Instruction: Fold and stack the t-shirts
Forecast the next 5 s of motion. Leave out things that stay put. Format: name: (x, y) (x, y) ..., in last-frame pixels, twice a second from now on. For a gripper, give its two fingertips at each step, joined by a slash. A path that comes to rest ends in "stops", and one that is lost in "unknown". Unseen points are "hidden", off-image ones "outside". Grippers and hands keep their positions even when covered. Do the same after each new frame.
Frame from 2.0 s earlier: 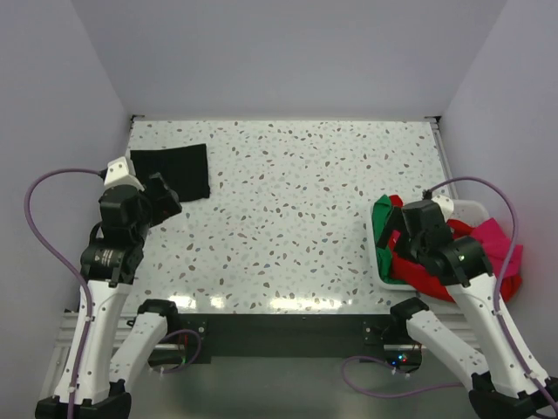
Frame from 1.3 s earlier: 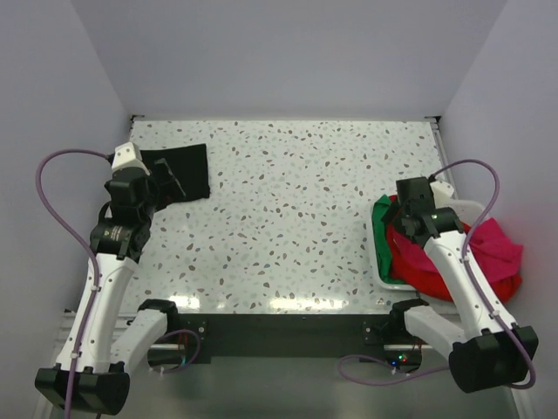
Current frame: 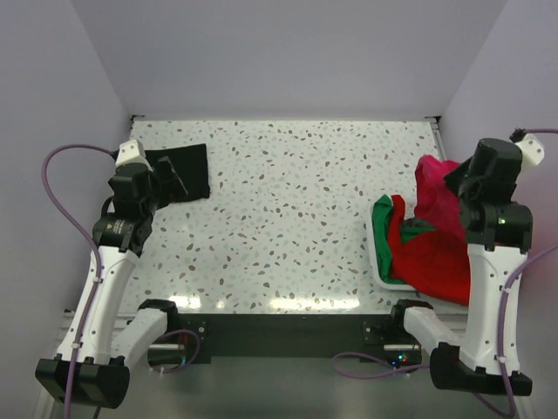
pink t-shirt: (448, 199) (358, 148) (299, 154) (311, 208) (312, 213) (312, 213) (310, 212) (284, 197) (283, 188) (281, 180) (281, 174)
robot's left gripper: (149, 193)/(180, 181) (147, 188)/(178, 176) (146, 184)/(177, 170) (185, 215)/(210, 206) (211, 219)/(234, 210) (227, 208)/(240, 203) (238, 202)/(238, 202) (220, 156)/(220, 156) (169, 139)/(169, 139) (209, 89)/(218, 84) (212, 188)/(227, 183)
robot's right gripper: (457, 171)/(457, 172) (344, 75)/(344, 75) (328, 85)/(330, 85) (331, 196)/(351, 200) (303, 211)/(322, 211) (308, 210)/(327, 208) (317, 206)/(317, 206) (327, 166)/(327, 166) (349, 147)/(349, 147) (328, 136)/(343, 138) (326, 176)/(347, 178)

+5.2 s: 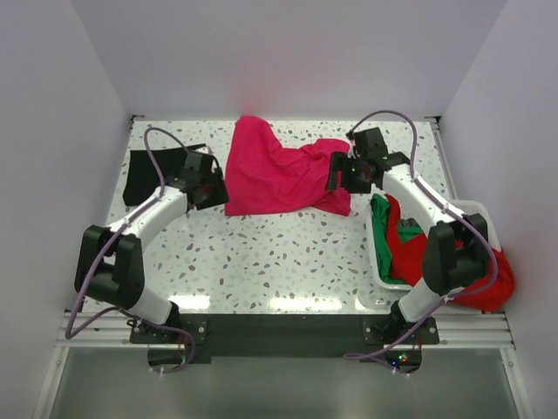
pink t-shirt: (281, 173) (281, 173) (281, 173) (281, 166) (268, 170) (264, 171) (260, 173) (256, 178) (254, 182) stops
robot's left gripper: (214, 203)/(228, 199) (220, 209)/(231, 206) (226, 209)/(231, 208) (222, 181)/(222, 181) (185, 169)/(185, 169) (179, 172)/(179, 172) (171, 174)/(171, 174) (154, 173)/(154, 173) (158, 178)/(158, 178) (158, 178)/(158, 178) (161, 181)/(161, 181)
robot's right gripper: (327, 188)/(347, 191) (325, 188)/(345, 191) (326, 190)/(346, 194) (329, 196)/(349, 199) (323, 208)/(344, 209) (325, 211)/(338, 212) (325, 210)/(325, 210) (331, 212)/(343, 215) (316, 224)/(327, 226) (315, 230)/(325, 231) (320, 230)/(320, 230)

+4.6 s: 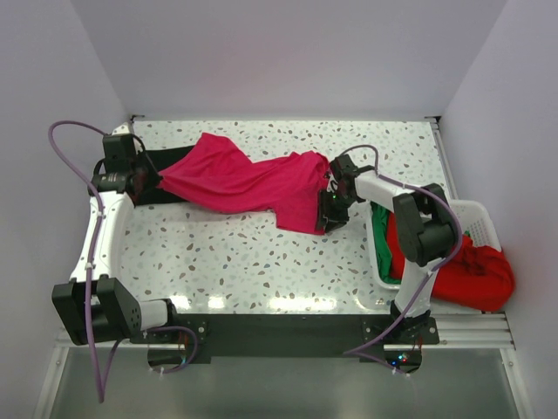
pink t-shirt: (254, 182) (254, 183) (260, 145) (270, 119) (267, 124) (269, 118) (284, 101) (273, 173) (278, 199) (282, 215) (282, 215)
robot's left gripper: (158, 178)/(158, 178) (162, 180)/(162, 180) (150, 101)/(150, 101) (86, 68)/(86, 68) (154, 83)/(154, 83) (147, 76)/(147, 76) (64, 65)/(64, 65) (129, 90)/(129, 90) (174, 147)/(188, 137) (177, 190)/(193, 181) (199, 221)/(216, 211)
robot's right gripper: (316, 230)/(324, 231) (321, 227)/(321, 227) (351, 98)/(351, 98) (445, 36)/(445, 36) (366, 51)/(366, 51) (381, 34)/(381, 34) outside (393, 21)/(393, 21) (318, 133)/(342, 137) (309, 147)/(335, 150) (305, 192)/(330, 194)

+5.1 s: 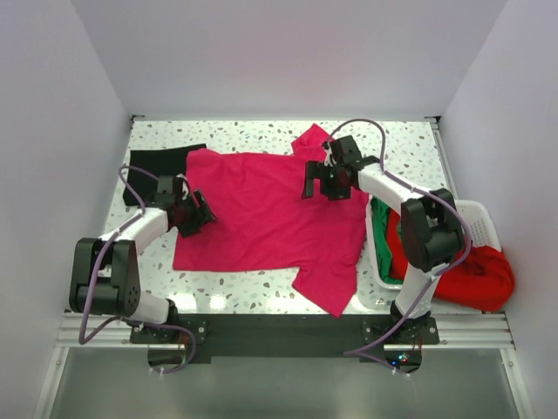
pink t-shirt: (282, 215) (282, 213) (274, 209) stops
robot's left gripper: (201, 230)/(217, 220) (199, 223)/(214, 213) (188, 217)/(203, 206) (165, 220)/(181, 207) (163, 258)/(172, 247) (167, 254)/(168, 252) (153, 247)/(153, 247) (155, 238)/(155, 238) stops
robot's right gripper: (303, 198)/(327, 199) (299, 203)/(323, 205) (292, 196)/(316, 198) (286, 183)/(308, 186) (290, 174)/(313, 177) (295, 190)/(319, 193) (313, 214)/(340, 216) (318, 236)/(346, 241) (319, 237)/(342, 241) (334, 238)/(334, 238) (339, 234)/(352, 236)

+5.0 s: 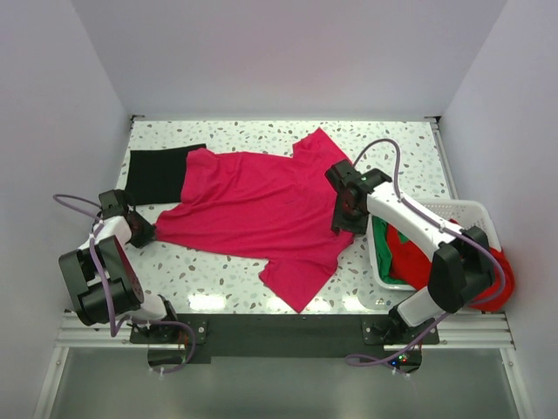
pink t-shirt: (270, 210) (270, 210) (271, 210) (272, 212) (272, 212) (272, 212) (272, 213) (272, 216) stops
robot's left gripper: (155, 237)/(155, 237) (156, 237)/(156, 237) (155, 236)/(155, 236) (156, 235)/(156, 235) (157, 234)/(157, 234) (159, 231)/(159, 231) (160, 233)/(160, 233) (159, 236)/(159, 236) (160, 245)/(160, 245) (156, 254)/(156, 254) (152, 247)/(152, 247)
robot's right gripper: (339, 234)/(351, 237) (328, 252)/(343, 254) (344, 249)/(346, 249) (332, 248)/(345, 248) (297, 296)/(309, 294) (295, 309)/(306, 308) (305, 310)/(305, 310) (312, 320)/(312, 320) (329, 326)/(329, 326) (337, 326)/(337, 326) (336, 295)/(336, 295)

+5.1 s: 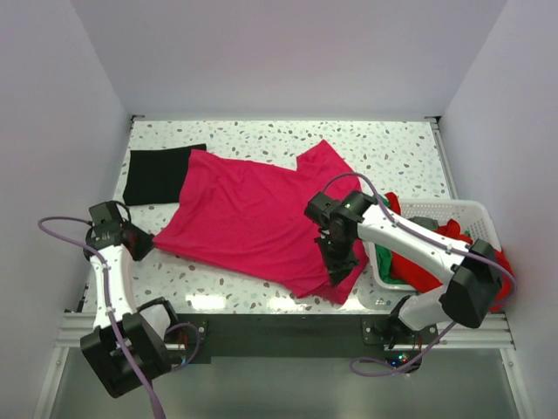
robot's left gripper: (154, 245)/(154, 245) (165, 223)/(165, 223) (170, 206)/(170, 206) (177, 198)/(180, 196) (168, 208)/(179, 199) (167, 231)/(176, 224) (173, 234)/(175, 232) (173, 228)/(173, 228) (169, 225)/(169, 225) stops
robot's right gripper: (333, 285)/(333, 285) (335, 251)/(335, 251) (345, 226)/(345, 226) (346, 219)/(346, 219) (331, 204)/(351, 202) (337, 243)/(357, 243) (340, 257)/(359, 257) (340, 268)/(359, 267) (340, 271)/(357, 270) (346, 274)/(347, 274) (354, 279)/(355, 279)

